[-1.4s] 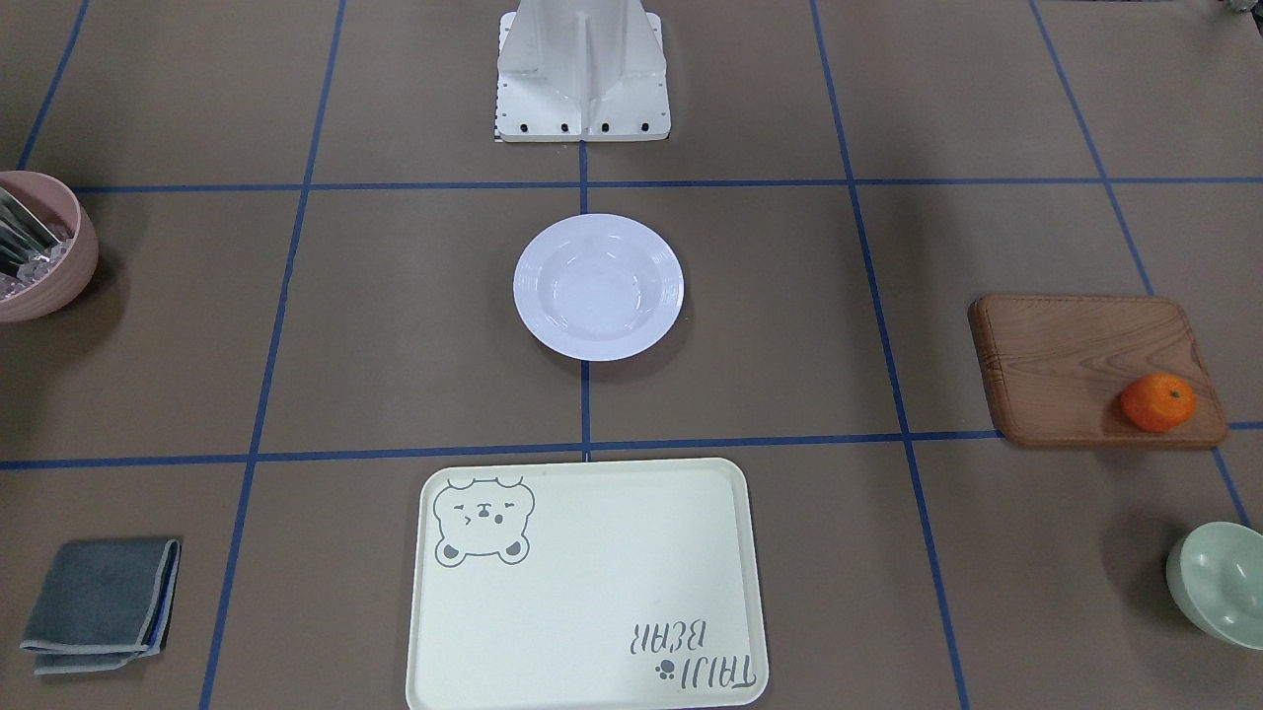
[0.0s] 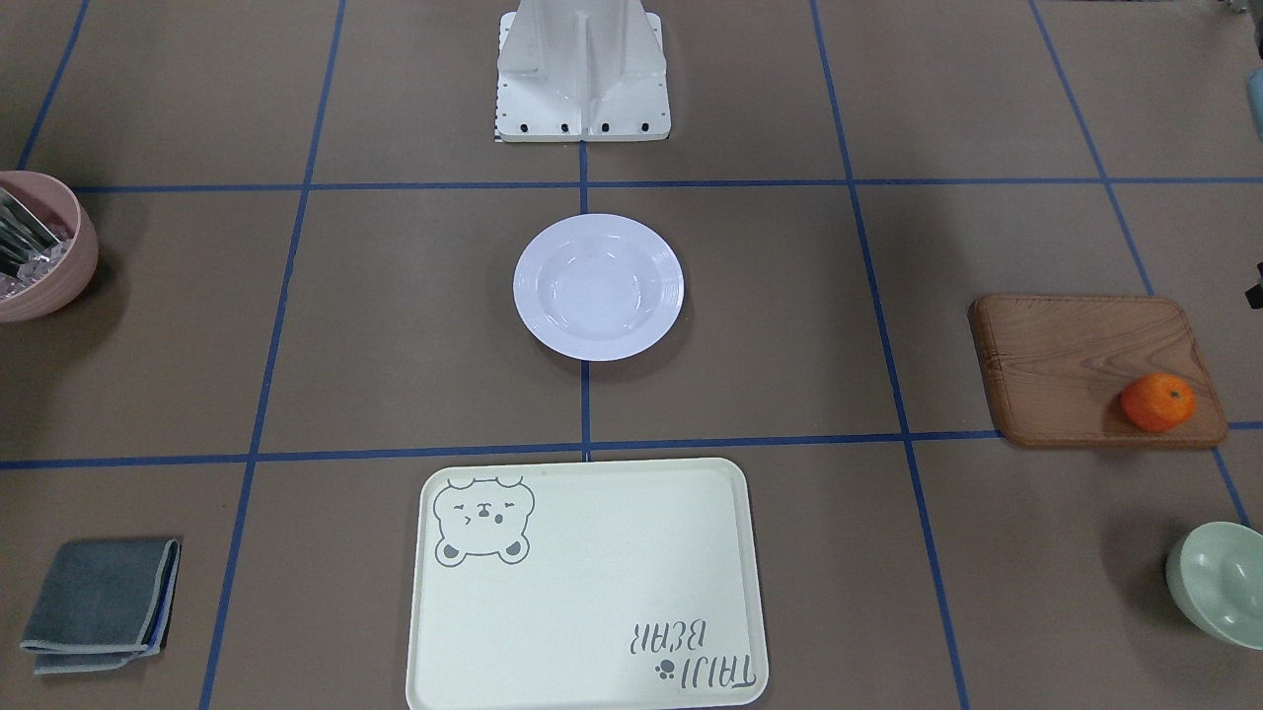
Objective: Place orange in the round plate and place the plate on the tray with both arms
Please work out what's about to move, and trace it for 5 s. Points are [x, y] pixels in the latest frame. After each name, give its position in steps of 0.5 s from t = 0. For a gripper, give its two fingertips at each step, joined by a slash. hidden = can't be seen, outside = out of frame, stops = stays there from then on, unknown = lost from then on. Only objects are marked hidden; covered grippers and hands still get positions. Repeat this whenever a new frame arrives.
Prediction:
orange: [1156, 402] [1156, 402] [1156, 402] [1153, 403] [1149, 404] [1149, 404] [1149, 404] [1148, 405] [1146, 407] [1143, 410] [1011, 376]
robot's left gripper: outside/[1256, 302] [1241, 373]/[1173, 377] [1191, 394]/[1124, 397] [1187, 399]/[1119, 400] [1183, 396]/[1117, 395] [1204, 397]/[1137, 395] [1212, 397]/[1144, 396] [1192, 395]/[1126, 394] [1173, 393]/[1108, 391] [1161, 400]/[1110, 399] [1123, 412]/[1071, 416]

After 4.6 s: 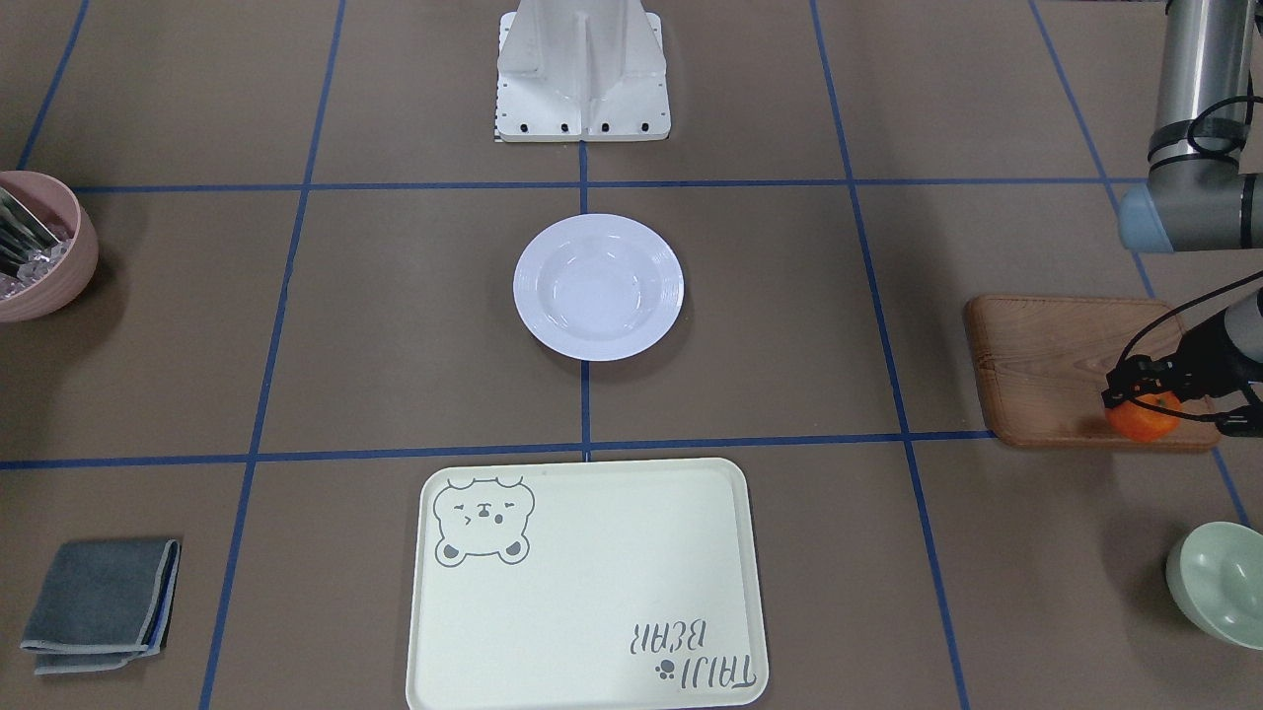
orange: [1143, 410] [955, 362] [768, 314] [651, 289] [617, 290] stops
robot's left gripper: [1159, 404]/[1107, 402] [1071, 405]/[1019, 411] [796, 309]/[744, 322] [652, 267]/[600, 279] [634, 277]/[586, 287] [635, 277]/[585, 287] [661, 275]/[595, 285] [818, 318]/[742, 328] [947, 382]/[871, 402] [985, 398]/[909, 422] [988, 399]/[912, 423]
robot's right gripper: outside outside outside outside outside outside [19, 296]/outside [315, 302]/[256, 307] [488, 294]/[437, 303] [522, 287]/[482, 303] [532, 276]/[496, 295]

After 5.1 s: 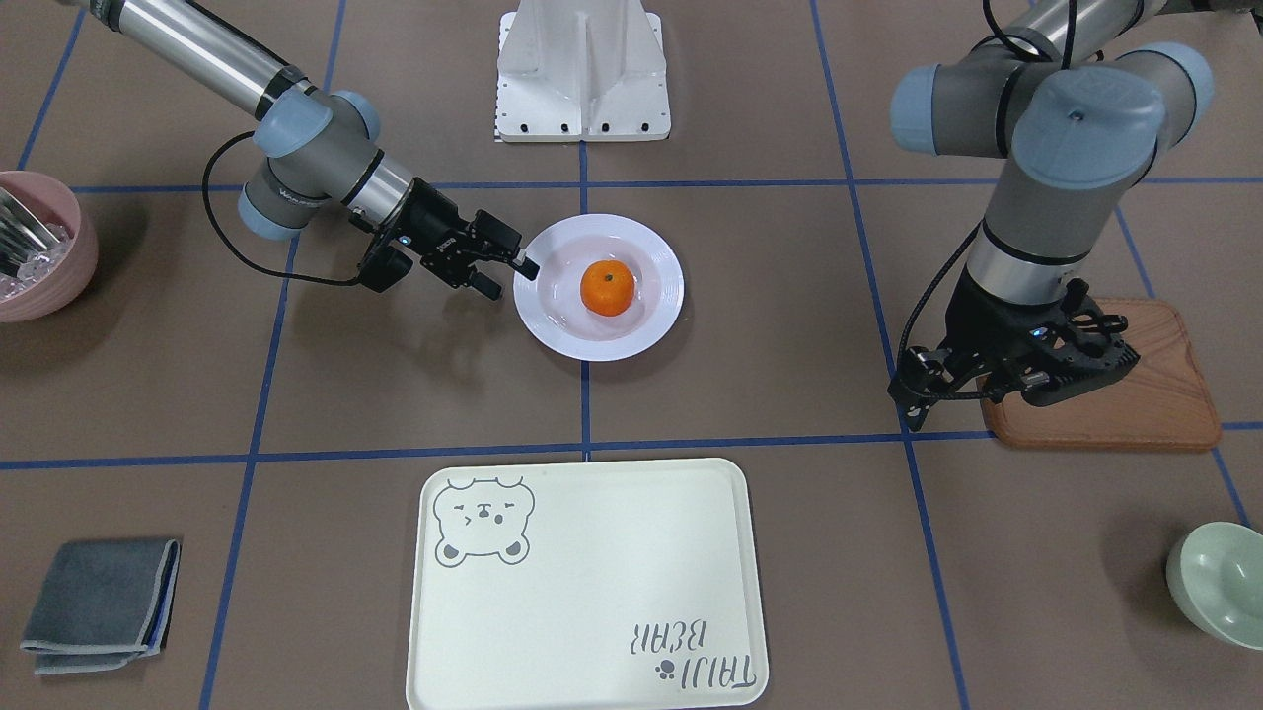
orange: [608, 288] [612, 289] [615, 289] [619, 290] [657, 296] [698, 303] [692, 369] [665, 456] [632, 548] [607, 615] [603, 613]
white round plate: [598, 286] [602, 287] [607, 287] [611, 288] [640, 290] [671, 292] [668, 352] [642, 437] [611, 527] [587, 593] [584, 593]
robot's right gripper: [535, 274]/[498, 293] [555, 260]/[519, 280] [577, 254]/[541, 274] [591, 257]/[552, 276] [606, 262]/[576, 276] [618, 269]/[614, 271] [619, 306]/[616, 308] [586, 444]/[583, 444] [550, 541]/[546, 539] [529, 543]/[518, 537] [430, 492]/[366, 478]

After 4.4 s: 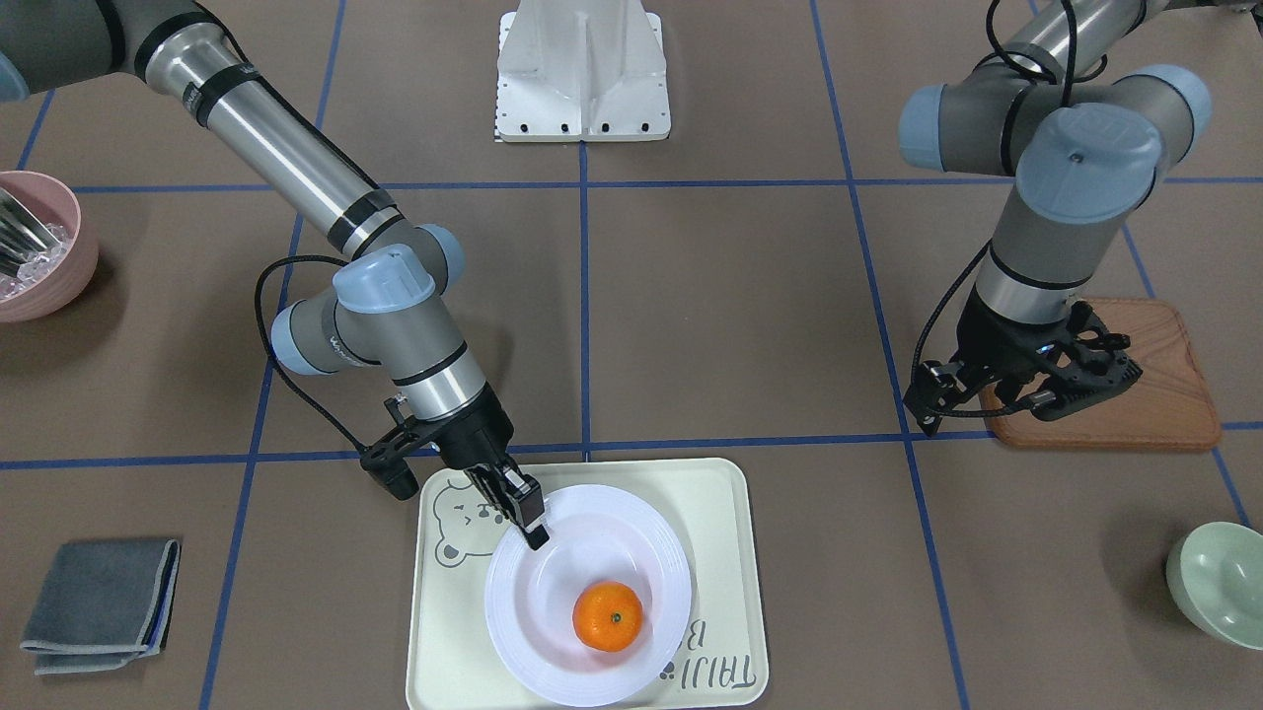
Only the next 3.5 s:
robot's left gripper: [1000, 401]/[928, 428] [1002, 400]/[930, 427] [1021, 388]/[949, 414] [1108, 340]/[1032, 354] outside/[1214, 295] outside outside outside
robot's right gripper: [538, 545]/[533, 542] [467, 510]/[420, 496] [261, 428]/[174, 427] outside outside outside outside outside

